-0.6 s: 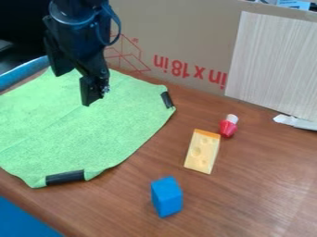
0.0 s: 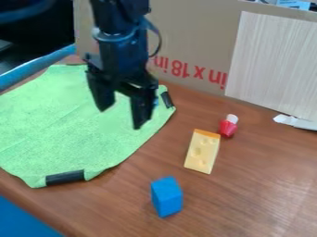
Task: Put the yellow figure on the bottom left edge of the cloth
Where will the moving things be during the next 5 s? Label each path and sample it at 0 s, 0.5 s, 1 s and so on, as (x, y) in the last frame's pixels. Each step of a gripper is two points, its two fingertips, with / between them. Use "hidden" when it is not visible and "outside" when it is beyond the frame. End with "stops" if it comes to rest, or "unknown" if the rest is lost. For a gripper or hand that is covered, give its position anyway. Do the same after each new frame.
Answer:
yellow cheese wedge: (203, 151) (203, 151) (203, 151) (197, 149) (192, 147) (187, 145) (162, 121) (131, 93) (98, 75) (61, 74) (22, 89)
black robot gripper: (103, 110)/(137, 128) (140, 130)/(179, 143) (178, 149)/(221, 158) (176, 146)/(215, 153) (173, 143)/(210, 148) (171, 139)/(204, 143) (147, 117)/(177, 118) (116, 91)/(145, 87) (83, 74)/(111, 69) (46, 74)/(74, 68) (7, 87)/(37, 84)

